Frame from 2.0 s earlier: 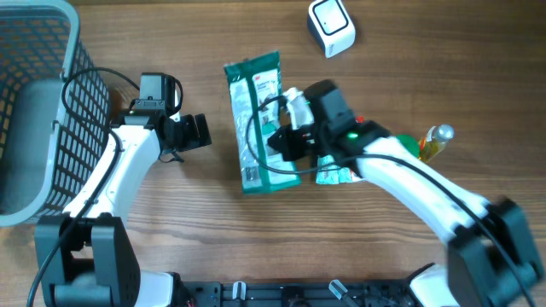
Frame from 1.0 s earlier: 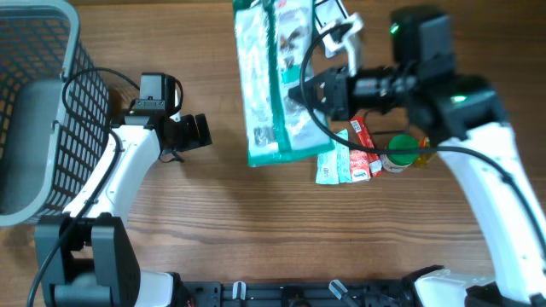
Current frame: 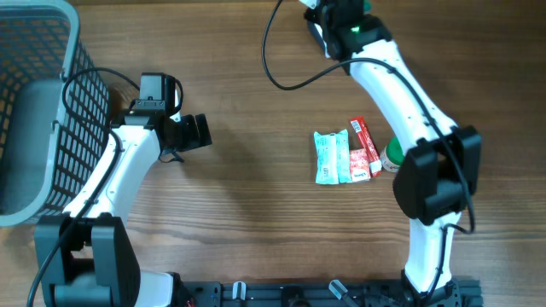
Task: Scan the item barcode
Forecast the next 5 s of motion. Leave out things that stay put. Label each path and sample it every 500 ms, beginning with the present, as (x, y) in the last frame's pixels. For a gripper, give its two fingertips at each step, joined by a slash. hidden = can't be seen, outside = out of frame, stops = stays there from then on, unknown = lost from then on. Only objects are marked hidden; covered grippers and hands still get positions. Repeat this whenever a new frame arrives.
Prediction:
green and white plastic packet: (354, 3) (329, 2) (304, 8) (334, 33) (332, 61) (324, 90) (315, 119) (313, 125) stops
robot's right gripper: outside outside (298, 18)/(299, 18) (331, 3)/(332, 3) (329, 124)/(329, 124) (330, 128)/(358, 130) (321, 102)/(363, 100) (316, 86)/(358, 84) (369, 56)/(426, 53) (484, 197)/outside (463, 170)/(522, 162)

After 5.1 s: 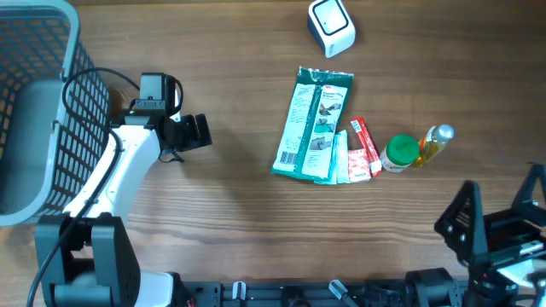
robot's left gripper: (166, 144)/(205, 135) (166, 144)/(205, 135) (166, 144)/(205, 135) (166, 144)/(204, 135) (166, 144)/(204, 135) (97, 136)/(152, 127) (94, 208)/(148, 202) (105, 154)/(164, 171) (141, 150)/(187, 156) (151, 163)/(192, 162) (151, 163)/(192, 162)
robot's right gripper: (471, 179)/(536, 163) (404, 152)/(453, 144) (383, 159)/(425, 156) stops

